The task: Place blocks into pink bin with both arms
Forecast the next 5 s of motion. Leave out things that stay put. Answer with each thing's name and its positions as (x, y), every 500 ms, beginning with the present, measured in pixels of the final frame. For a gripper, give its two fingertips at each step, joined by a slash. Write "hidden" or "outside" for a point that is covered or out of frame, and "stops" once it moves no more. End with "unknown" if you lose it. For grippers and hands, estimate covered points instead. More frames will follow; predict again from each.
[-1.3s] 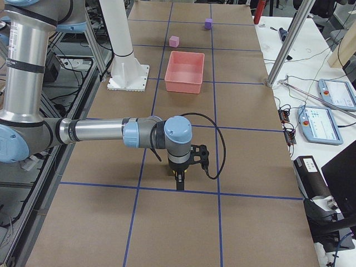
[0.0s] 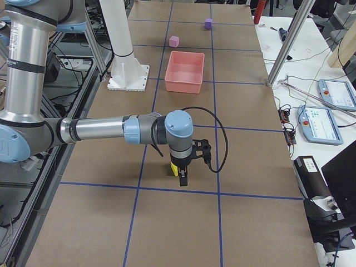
purple block: (208, 24) (208, 24) (208, 24) (208, 24) (208, 24) (208, 24) (210, 25) (211, 26) (210, 29) (202, 45) (193, 60)
robot's left gripper: outside outside outside/(203, 1) (208, 10)/(206, 14) (210, 19)/(209, 24) (209, 22)/(207, 27) (209, 24)/(208, 28) (212, 23)/(211, 26) (212, 29)/(211, 31) (200, 50)/(200, 53) (191, 59)/(190, 64)
robot's right gripper: (182, 164)/(184, 183) (192, 154)/(197, 173) (194, 155)/(199, 174) (195, 153)/(201, 172) (195, 154)/(201, 172) (195, 155)/(201, 173) (194, 156)/(200, 174) (194, 156)/(200, 175) (194, 156)/(200, 175) (194, 155)/(200, 174) (195, 150)/(200, 168)

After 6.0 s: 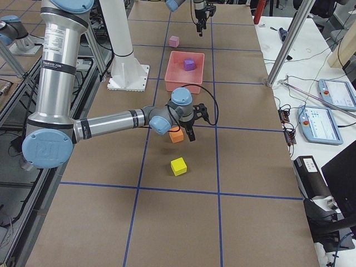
orange block: (176, 135) (176, 135) (177, 135) (177, 135) (181, 119) (188, 94) (190, 79) (187, 80) (183, 81) stops
robot's left gripper: (204, 31)/(200, 37) (204, 30)/(201, 37) (204, 31)/(201, 37) (204, 31)/(201, 37) (205, 30)/(201, 36) (207, 23)/(202, 29) (201, 21)/(196, 26) (200, 21)/(195, 26) (195, 25)/(191, 29) (189, 31)/(185, 35) (183, 34)/(179, 39)
robot's right gripper: (187, 126)/(192, 140) (179, 121)/(183, 134) (174, 126)/(179, 138) (173, 131)/(178, 142) (178, 123)/(180, 131) (189, 96)/(189, 104) (191, 67)/(189, 74) (189, 60)/(187, 67) (194, 56)/(191, 65) (205, 64)/(204, 74) (212, 76)/(213, 87)

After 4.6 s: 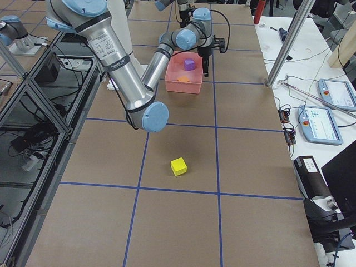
pink block: hidden hidden (174, 41) (174, 41) (175, 41) (178, 42) (181, 50) (179, 68) (179, 73) stops
robot's left gripper: (188, 31)/(184, 36) (182, 35)/(178, 40) (178, 38)/(174, 43) (175, 41)/(171, 46) (174, 43)/(171, 47) (179, 41)/(177, 44) (184, 48)/(182, 51) stops
robot's right gripper: (207, 67)/(207, 77) (213, 78)/(214, 90) (213, 82)/(215, 94) (212, 87)/(215, 99) (212, 97)/(216, 110) (209, 119)/(215, 133) (198, 137)/(205, 152) (191, 145)/(197, 161) (182, 148)/(188, 164) (178, 154)/(183, 169) (177, 158)/(182, 173)

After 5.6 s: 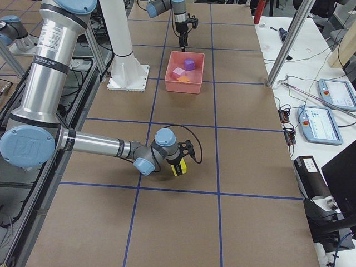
yellow block: (179, 166) (188, 137) (197, 108) (203, 81) (195, 58) (192, 65) (191, 74) (190, 74) stops
robot's left gripper: (186, 47)/(183, 53) (196, 34)/(192, 41) (205, 16)/(199, 22) outside/(201, 4) outside outside outside outside outside stops
robot's right gripper: (177, 163)/(181, 173) (185, 150)/(188, 159) (198, 116)/(199, 124) (203, 76)/(202, 84) (195, 56)/(193, 62) (194, 53)/(190, 58) (196, 49)/(190, 58) (207, 49)/(203, 58) (219, 65)/(219, 77) (224, 97)/(228, 111) (215, 137)/(220, 154)

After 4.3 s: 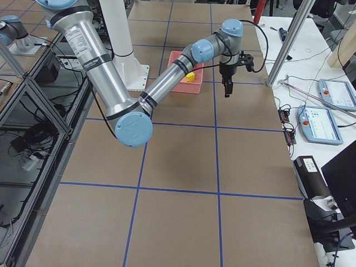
robot's right gripper: (224, 86)/(227, 98) (219, 125)/(225, 140) (202, 159)/(207, 178) (187, 177)/(189, 198) (187, 180)/(189, 202) (190, 182)/(192, 203) (192, 179)/(195, 199) (191, 180)/(194, 200) (190, 180)/(193, 201) stops

